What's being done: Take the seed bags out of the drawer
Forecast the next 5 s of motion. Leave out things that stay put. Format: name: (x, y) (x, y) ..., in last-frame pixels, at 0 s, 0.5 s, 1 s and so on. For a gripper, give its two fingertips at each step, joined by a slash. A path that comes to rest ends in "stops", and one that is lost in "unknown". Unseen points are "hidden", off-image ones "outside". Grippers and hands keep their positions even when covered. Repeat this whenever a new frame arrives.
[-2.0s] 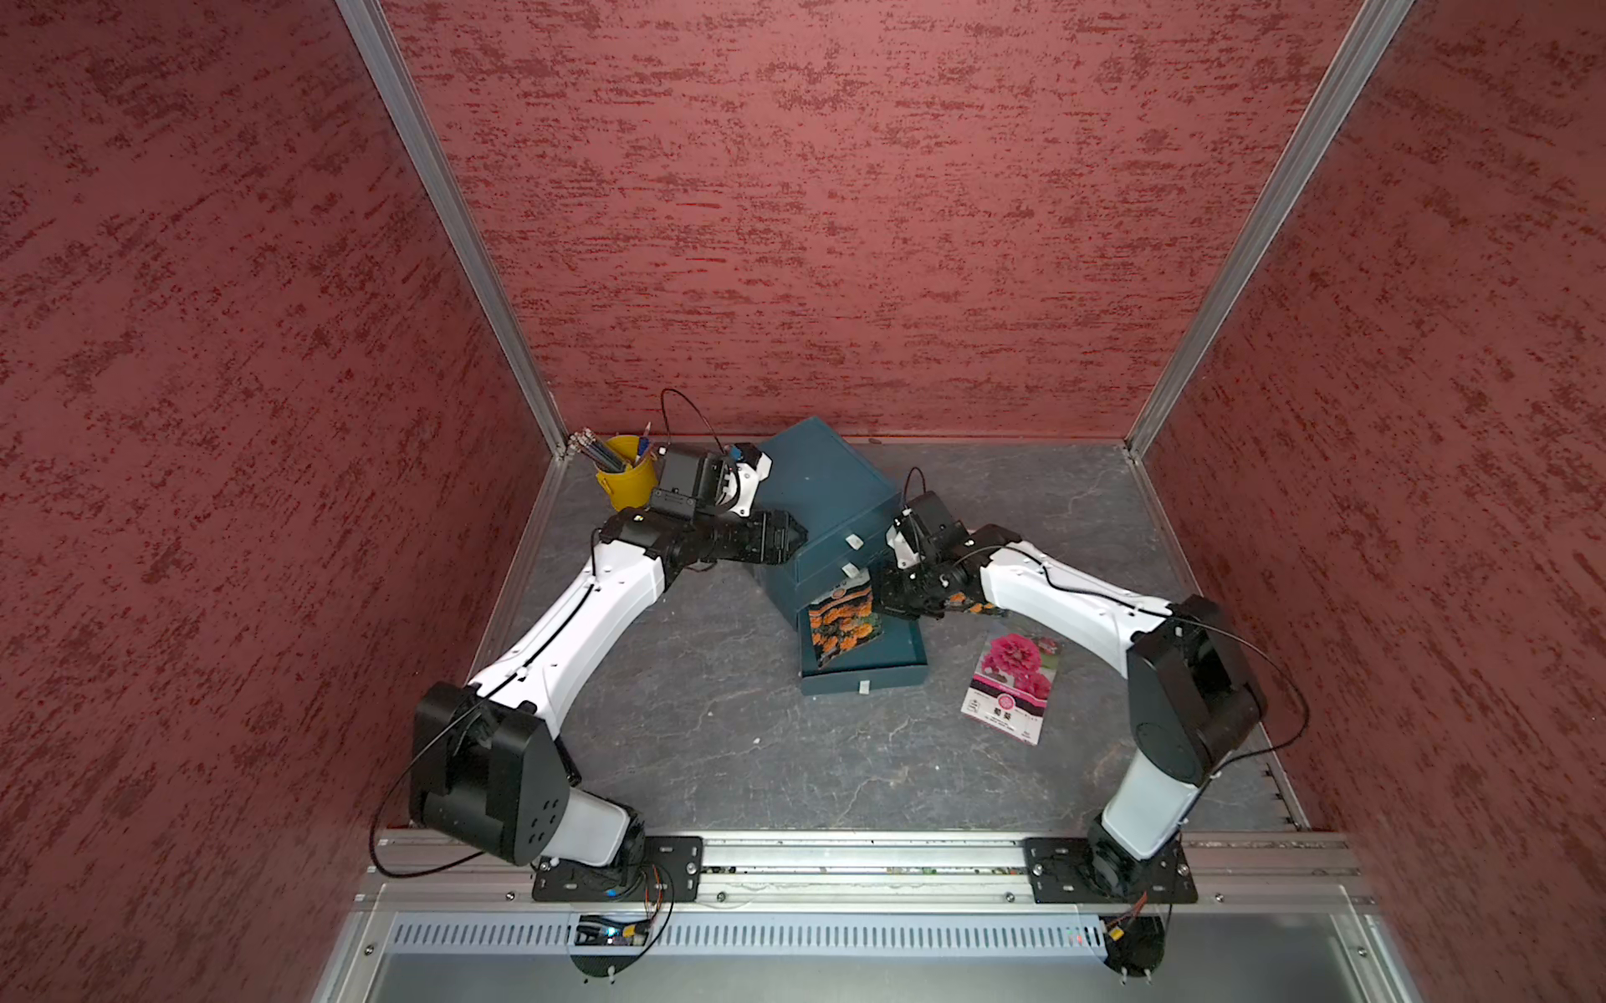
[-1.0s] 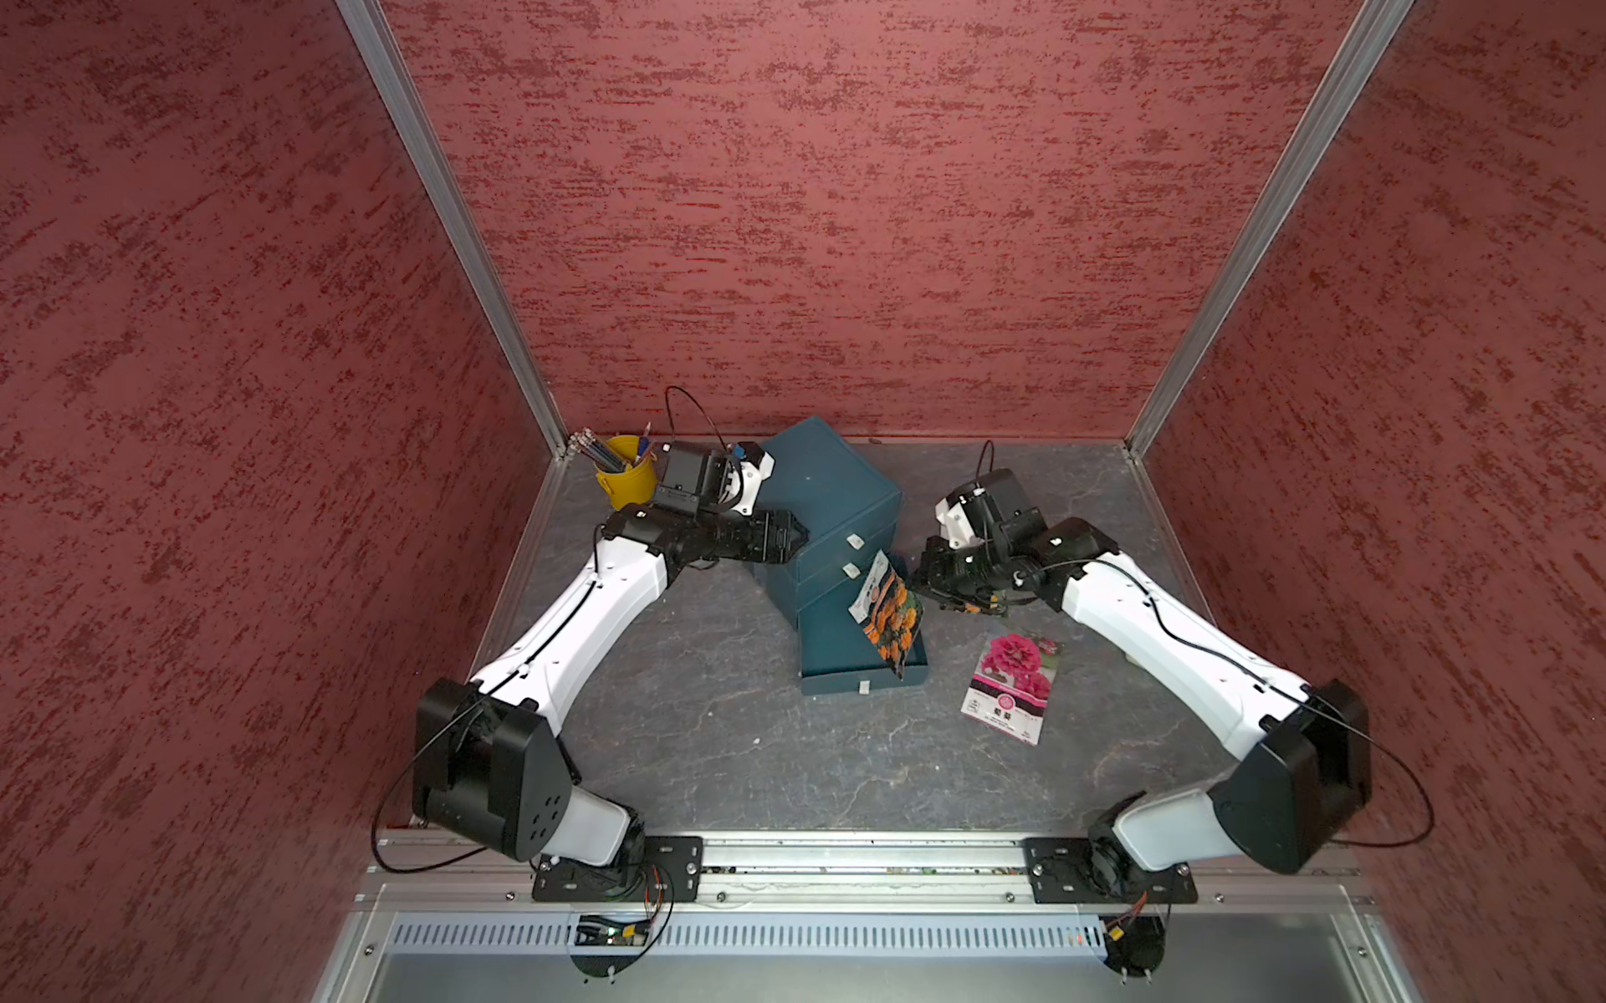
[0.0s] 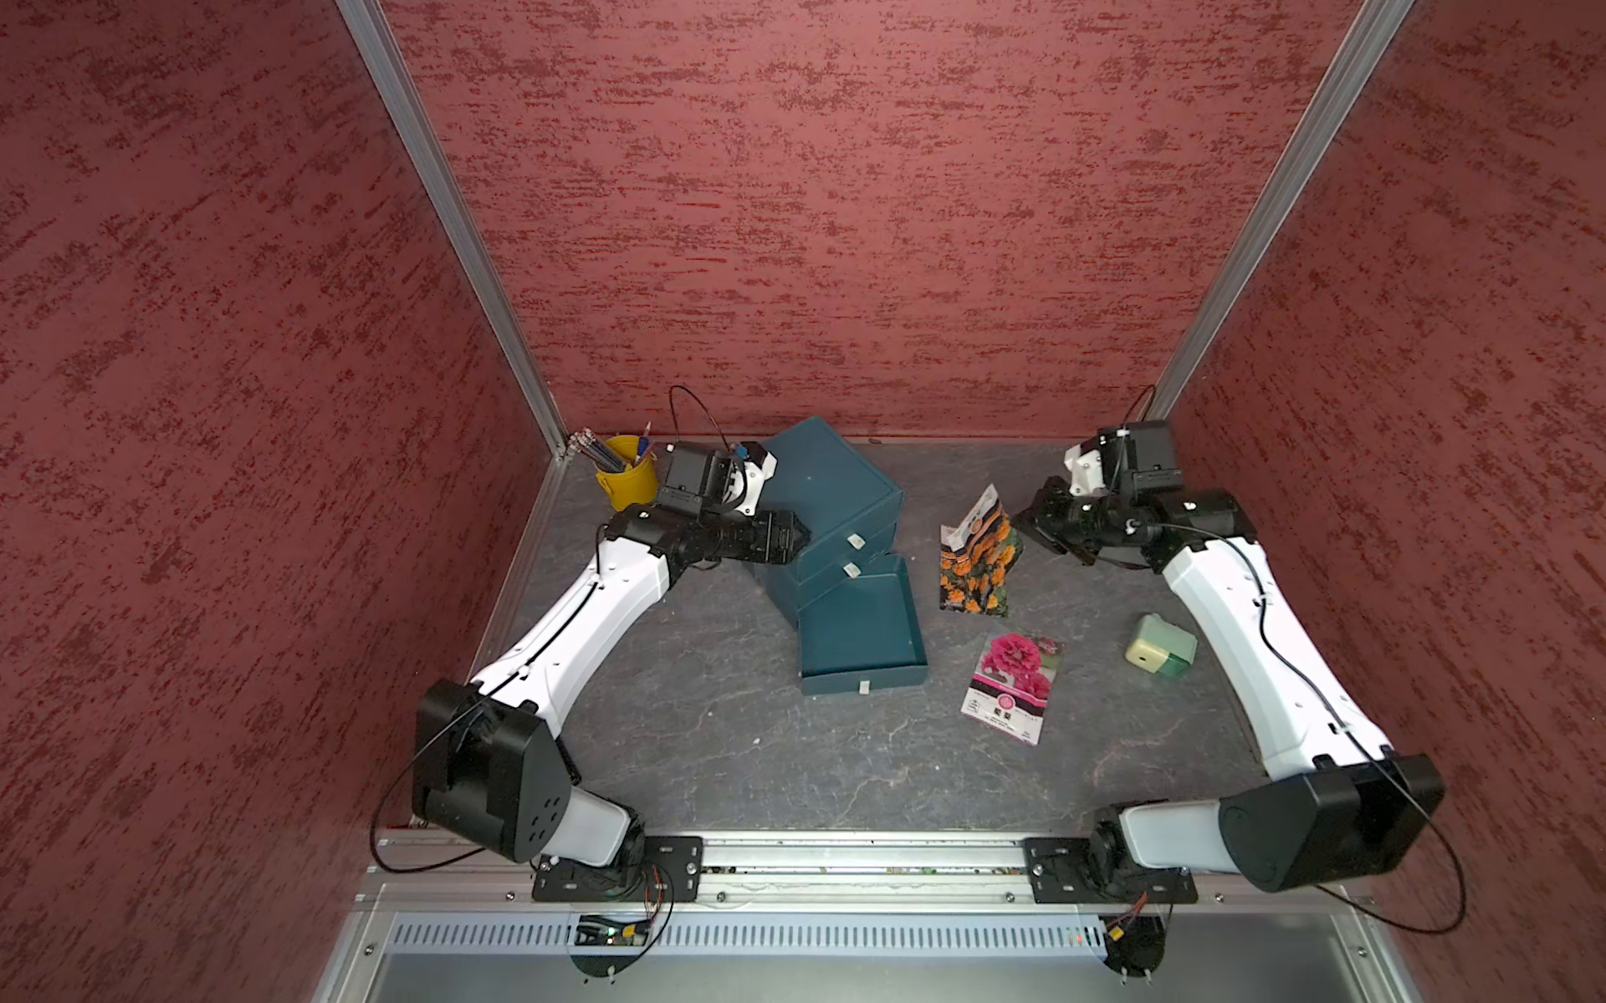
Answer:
orange flower seed bag: (981, 539) (1044, 524) (1044, 559) (1029, 564) stops
right gripper: (1014, 517)/(1016, 527) (1069, 496)/(1072, 507) (1066, 523)/(1073, 537) (1051, 532)/(1064, 560) (956, 553)/(956, 581) (895, 554)/(895, 582) (894, 573)/(895, 600) (897, 580)/(901, 605) stops

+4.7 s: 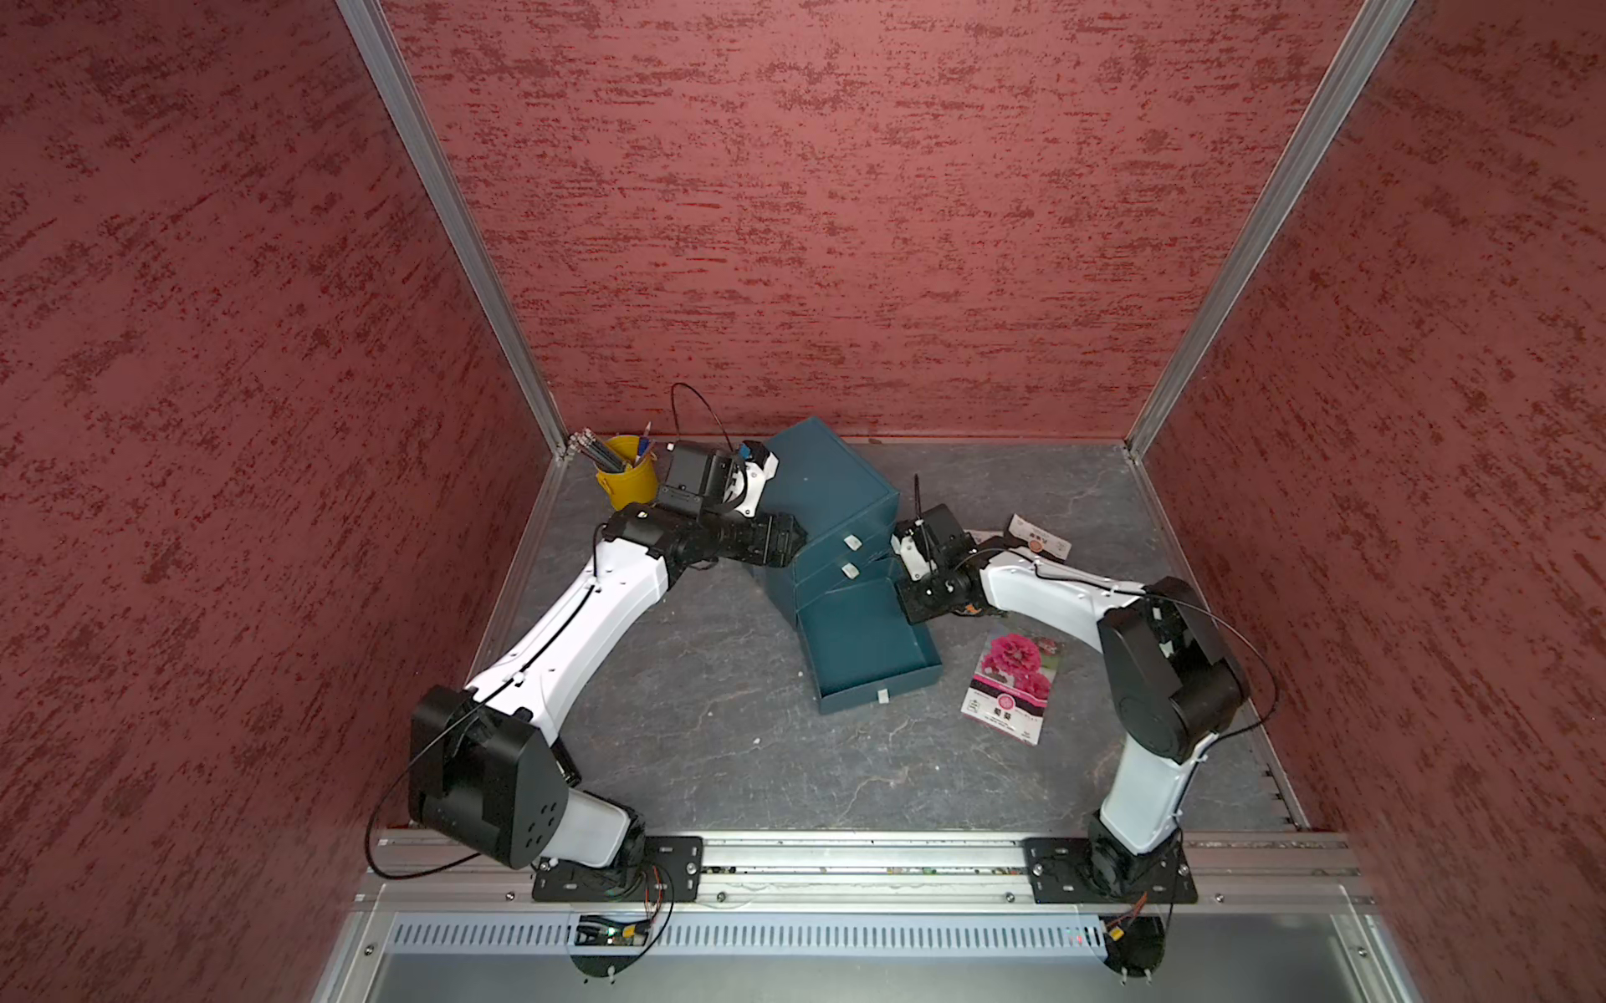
teal drawer: (866, 642) (864, 635) (863, 632) (863, 632) (863, 630) (863, 626) (863, 623) (862, 617) (862, 612) (859, 606) (835, 577)
right gripper: (898, 594)/(908, 622) (889, 584)/(901, 609) (884, 578)/(897, 604) (877, 563)/(887, 594) (890, 572)/(899, 608) (925, 620)/(931, 657) (940, 635)/(945, 672) (935, 621)/(939, 657) (927, 627)/(933, 663) (904, 640)/(916, 677) (867, 607)/(882, 641)

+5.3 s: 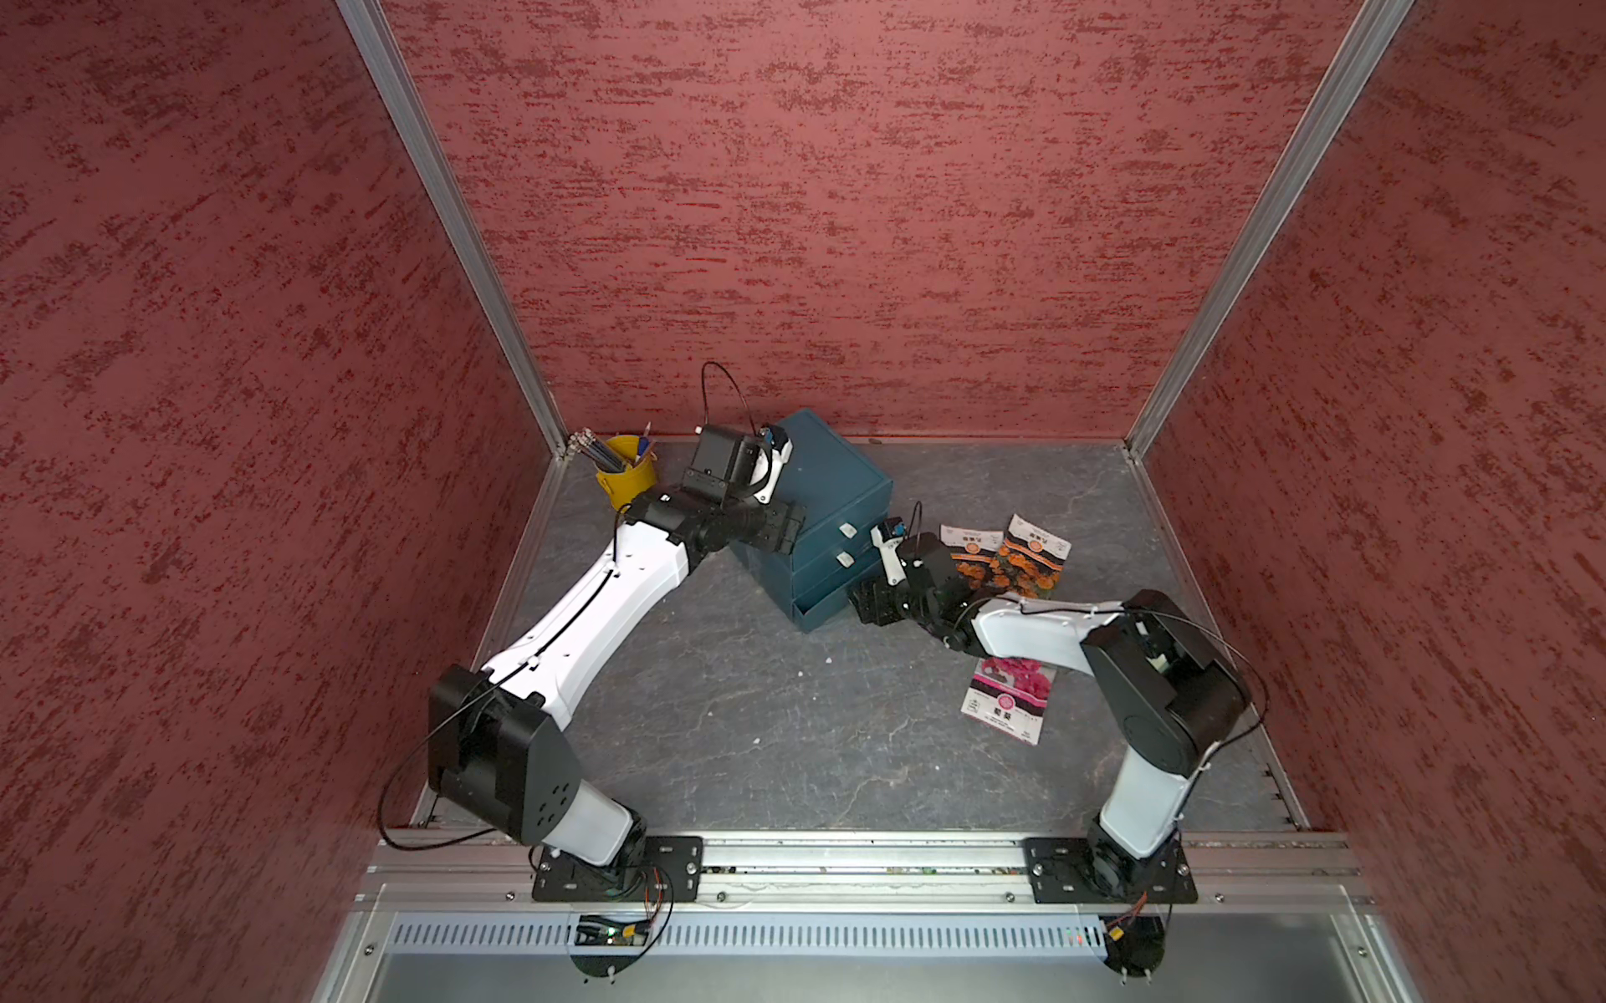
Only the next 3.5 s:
left gripper: (793, 549)/(806, 514) (793, 551)/(806, 514) (790, 553)/(802, 513) (765, 584)/(771, 540) (725, 630)/(724, 584) (702, 613)/(697, 568) (687, 602)/(679, 557) (695, 602)/(690, 556)
right gripper: (848, 589)/(863, 622) (840, 583)/(850, 615) (857, 580)/(864, 616) (919, 573)/(923, 612) (998, 564)/(995, 604) (1023, 562)/(1018, 599) stops

